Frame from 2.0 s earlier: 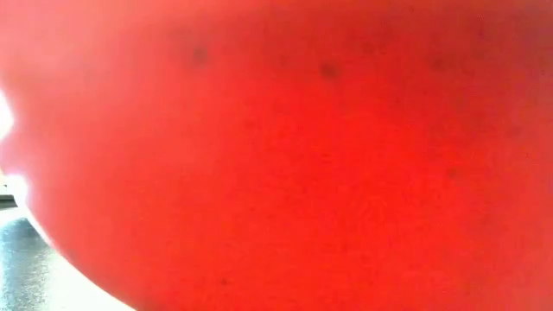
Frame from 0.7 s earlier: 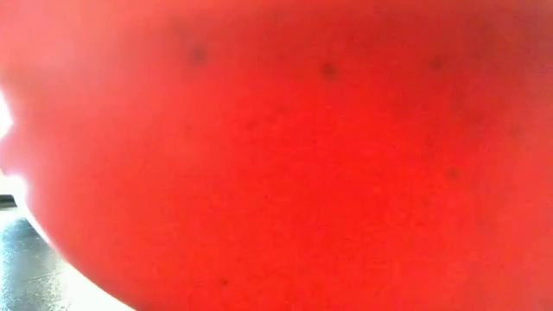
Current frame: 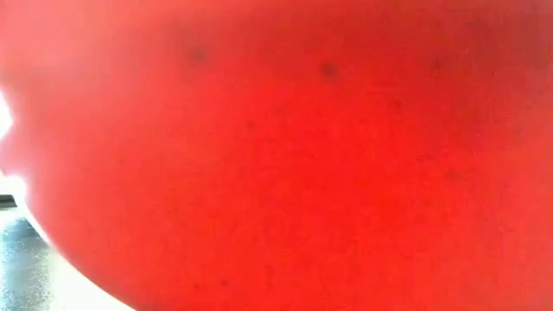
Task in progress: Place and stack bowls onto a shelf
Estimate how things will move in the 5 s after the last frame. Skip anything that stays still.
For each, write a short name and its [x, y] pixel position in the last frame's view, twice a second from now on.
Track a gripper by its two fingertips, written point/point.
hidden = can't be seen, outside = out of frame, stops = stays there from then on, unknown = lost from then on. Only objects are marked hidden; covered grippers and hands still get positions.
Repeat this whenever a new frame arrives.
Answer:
red bowl: [302, 147] [302, 147] [302, 147] [302, 147] [302, 147] [302, 147] [302, 147] [302, 147] [297, 148] [294, 150] [361, 135]

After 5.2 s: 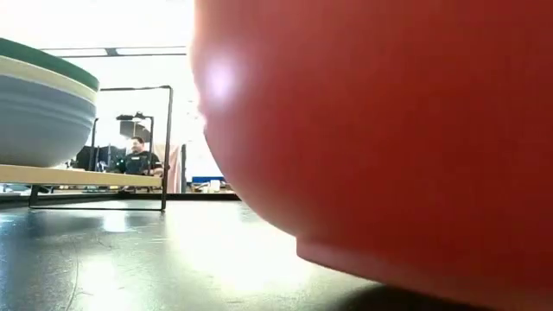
red bowl: [406, 125] [382, 97] [303, 58] [300, 57] [299, 59] [298, 48] [288, 34] [266, 22] [244, 10] [183, 11] [63, 29]
right gripper: outside [406, 36]/[420, 45] [313, 35]/[323, 41] [310, 43]/[318, 49] [308, 53]/[317, 60] [306, 43]/[315, 51] [307, 36]/[316, 43] [336, 30]/[343, 33] [364, 24]/[369, 23] [391, 35]/[394, 30] [417, 72]/[419, 64]

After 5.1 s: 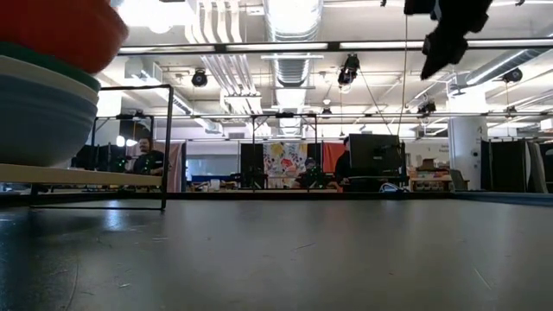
red bowl: [39, 33] [22, 62] [11, 60] [9, 68] [9, 78] [13, 79] [18, 79] [24, 79] stops
right gripper: [423, 79]/[424, 71] [443, 110]/[423, 86] [443, 123]/[427, 98] [426, 121]/[419, 115] [415, 122]/[411, 118] [392, 130]/[388, 125] [393, 133]/[391, 126] [394, 137]/[393, 127] [396, 135]/[396, 123] [404, 105]/[406, 90] [427, 44]/[434, 21]

